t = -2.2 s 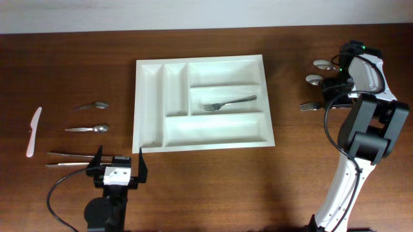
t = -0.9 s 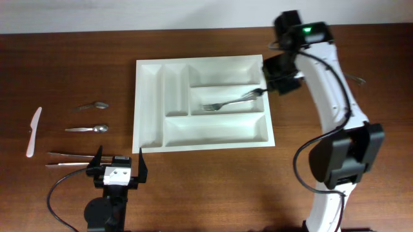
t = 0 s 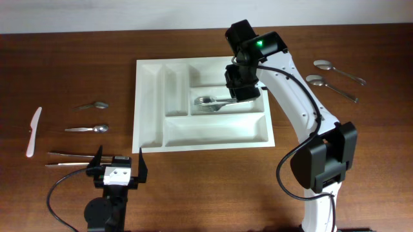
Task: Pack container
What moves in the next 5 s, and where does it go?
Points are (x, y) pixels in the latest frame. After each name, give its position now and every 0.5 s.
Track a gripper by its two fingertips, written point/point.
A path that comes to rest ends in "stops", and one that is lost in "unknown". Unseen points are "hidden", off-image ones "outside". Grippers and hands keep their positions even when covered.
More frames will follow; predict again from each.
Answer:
robot's right gripper: (233, 93)/(234, 96) (269, 68)/(281, 94) (327, 55)/(350, 77) (325, 65)/(357, 68) (320, 62)/(346, 79) (336, 51)/(342, 80) (355, 73)/(354, 100) (346, 80)/(342, 104) (341, 85)/(337, 109) (338, 92)/(334, 115) (335, 93)/(332, 115)

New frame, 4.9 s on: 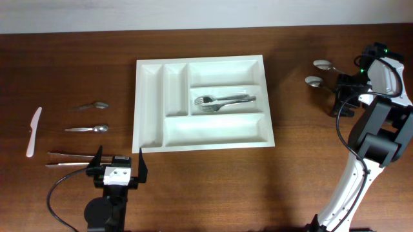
large metal spoon: (328, 89) (327, 91) (324, 95) (320, 96) (313, 88) (294, 73) (261, 59) (224, 71) (225, 73) (226, 76) (223, 79)
robot's right gripper: (336, 93)/(332, 116) (333, 96)/(330, 108) (332, 99)/(330, 104) (327, 99)/(327, 99) (323, 88)/(323, 89) (300, 67)/(300, 67) (265, 58)/(265, 59) (226, 69)/(226, 70) (231, 68)/(231, 68) (232, 64)/(233, 71) (250, 50)/(255, 69)

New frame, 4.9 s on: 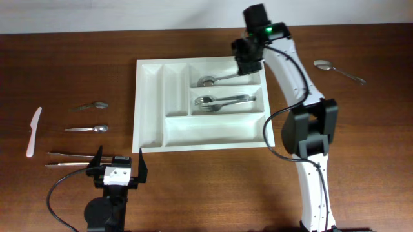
robot's right gripper: (237, 54)/(241, 71) (310, 40)/(318, 67) (321, 55)/(333, 79) (325, 56)/(333, 82) (352, 74)/(352, 100) (354, 82)/(350, 106) (357, 68)/(353, 94) (356, 59)/(350, 85) (348, 69)/(347, 74) (351, 60)/(351, 60) (351, 55)/(351, 55)

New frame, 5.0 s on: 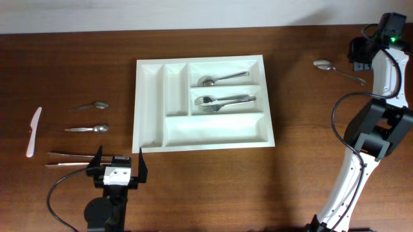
large metal spoon: (337, 71) (337, 71) (337, 71) (337, 71) (337, 71) (335, 74) (332, 78) (327, 83) (321, 84) (308, 86) (302, 88)
robot's right gripper: (351, 55)/(351, 55) (348, 62)/(348, 62) (345, 69)/(345, 69) (346, 67)/(346, 67) (345, 71)/(345, 71) (344, 74)/(344, 74) (336, 75)/(336, 75) (329, 81)/(329, 81) (324, 75)/(324, 76) (306, 79)/(306, 79) (303, 91)/(303, 91)

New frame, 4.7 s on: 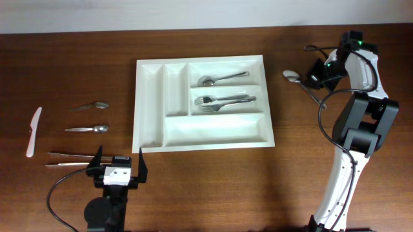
robot's right gripper: (304, 86)/(304, 86) (303, 90)/(303, 90) (314, 73)/(318, 75) (298, 71)/(323, 79) (286, 72)/(312, 78) (296, 80)/(324, 75) (296, 91)/(317, 80) (295, 98)/(316, 86) stops

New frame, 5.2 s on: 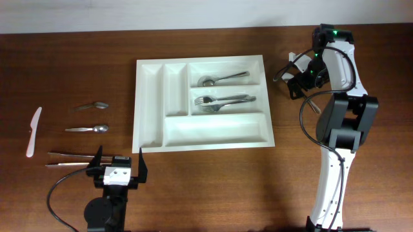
large metal spoon: (299, 91) (299, 91) (299, 91) (299, 91) (300, 91) (300, 91) (300, 91) (300, 91) (299, 91) (299, 91) (291, 73)
robot's right gripper: (293, 98)/(314, 86) (293, 98)/(314, 87) (292, 101)/(313, 90) (294, 102)/(315, 91) (294, 102)/(316, 91) (296, 102)/(315, 92) (297, 101)/(314, 93) (295, 97)/(308, 90) (297, 94)/(302, 92) (299, 92)/(299, 92) (301, 80)/(301, 80)

